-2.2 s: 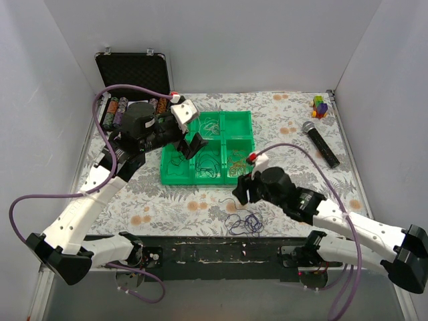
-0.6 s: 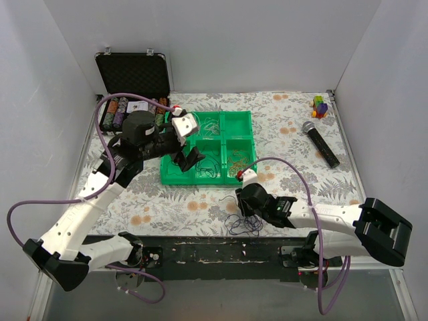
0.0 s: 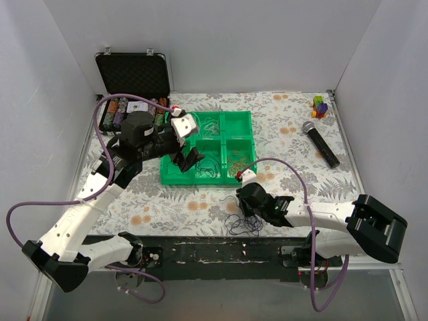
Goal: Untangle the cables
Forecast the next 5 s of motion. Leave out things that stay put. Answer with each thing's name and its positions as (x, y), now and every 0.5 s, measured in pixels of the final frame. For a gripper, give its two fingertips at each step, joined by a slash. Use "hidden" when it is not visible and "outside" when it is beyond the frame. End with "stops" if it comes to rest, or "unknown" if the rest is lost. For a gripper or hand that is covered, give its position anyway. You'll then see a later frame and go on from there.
thin black cable: (241, 219) (243, 217) (243, 217) (243, 218) (242, 214) (235, 193) (234, 163) (210, 156) (207, 140) (206, 131) (204, 122)
thin purple cable: (247, 225) (247, 225) (247, 225) (247, 225) (246, 224) (238, 221) stops
robot's left gripper: (192, 131)/(205, 156) (192, 131)/(205, 156) (193, 130)/(205, 155) (192, 130)/(205, 155) (193, 128)/(206, 154) (194, 131)/(206, 157) (207, 149)/(211, 178) (173, 116)/(196, 137) (161, 111)/(188, 128) (157, 106)/(185, 123) (158, 106)/(186, 123)
robot's right gripper: (240, 205)/(242, 204) (240, 200)/(240, 200) (241, 206)/(249, 202) (244, 211)/(251, 208) (246, 203)/(246, 203) (239, 161)/(239, 161) (238, 136)/(238, 136) (214, 120)/(214, 120) (207, 109)/(207, 109) (209, 102)/(209, 102) (205, 90)/(205, 90)

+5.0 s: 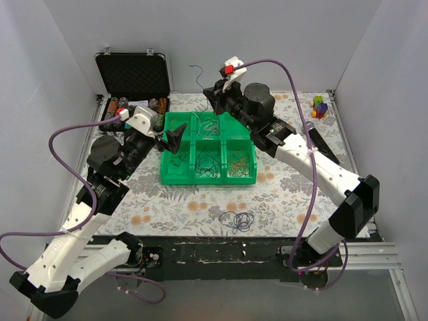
thin black cable: (204, 122) (206, 146) (208, 163) (207, 168) stops
thin purple cable: (238, 221) (238, 221) (238, 221) (238, 221) (238, 221) (238, 221) (238, 221) (238, 221) (237, 220) (229, 199) (217, 161)
robot's right gripper: (205, 90)/(205, 90) (206, 114)/(206, 114) (209, 137)/(209, 137) (205, 158)/(205, 158) (204, 150)/(204, 150) (210, 153)/(210, 153) (208, 150)/(216, 147) (225, 188)/(237, 182) (228, 220)/(238, 213) (231, 208)/(231, 208) (222, 165)/(222, 165)

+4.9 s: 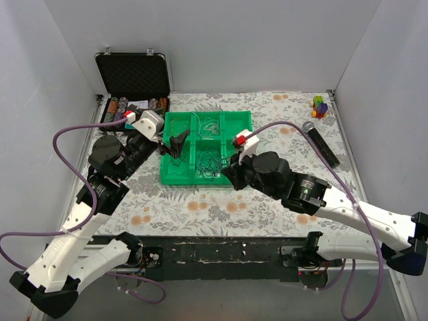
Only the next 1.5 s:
thin purple cable: (218, 165) (213, 150) (209, 165) (209, 168)
robot's left gripper: (164, 108)/(190, 129) (164, 110)/(190, 130) (164, 112)/(191, 128) (142, 102)/(169, 105)
robot's right gripper: (222, 170)/(222, 170) (214, 147)/(214, 147) (205, 154)/(205, 154) (199, 153)/(211, 145)

